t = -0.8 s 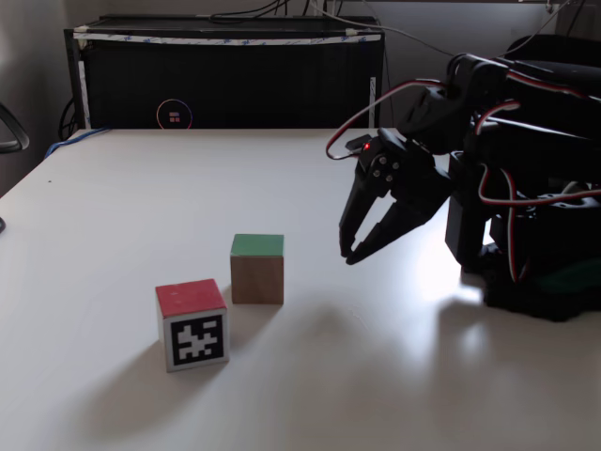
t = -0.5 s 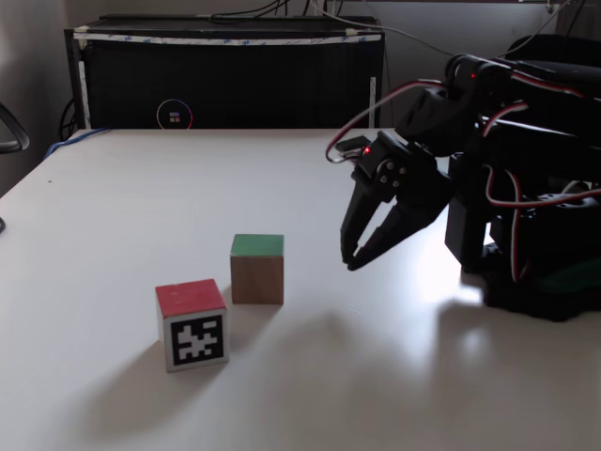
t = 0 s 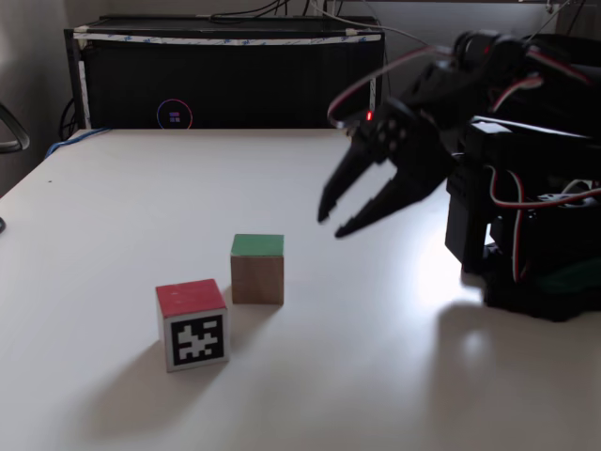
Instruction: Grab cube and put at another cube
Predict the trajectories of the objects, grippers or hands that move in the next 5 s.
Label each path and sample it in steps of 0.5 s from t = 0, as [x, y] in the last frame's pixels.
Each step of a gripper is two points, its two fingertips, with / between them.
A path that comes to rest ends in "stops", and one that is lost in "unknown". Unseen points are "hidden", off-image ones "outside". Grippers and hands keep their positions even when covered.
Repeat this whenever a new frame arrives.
wooden cube with green top: [257, 269] [257, 269] [257, 269] [257, 269] [257, 269] [251, 268] [242, 246] [235, 213] [211, 237] [193, 252] [190, 258]
gripper: [336, 238]/[325, 229] [308, 214]/[266, 186] [294, 221]/[242, 209] [291, 245]/[238, 237] [284, 277]/[230, 271] [272, 286]/[225, 281] [269, 271]/[224, 265] [263, 231]/[210, 221] [240, 254]/[183, 242] [223, 269]/[167, 259] [218, 281]/[161, 272]

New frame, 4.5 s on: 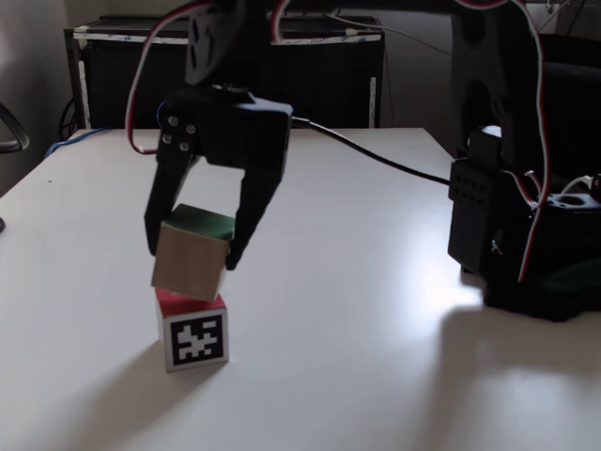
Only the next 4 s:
wooden cube with green top: [193, 252] [190, 258] [187, 265] [183, 272] stops
gripper: [223, 269]/[167, 259] [218, 281]/[161, 272] [214, 280]/[159, 271] [216, 268]/[149, 257] [230, 235]/[156, 223] [336, 7]/outside [332, 162]/[312, 137] [349, 258]/[349, 258] [348, 257]/[348, 257]

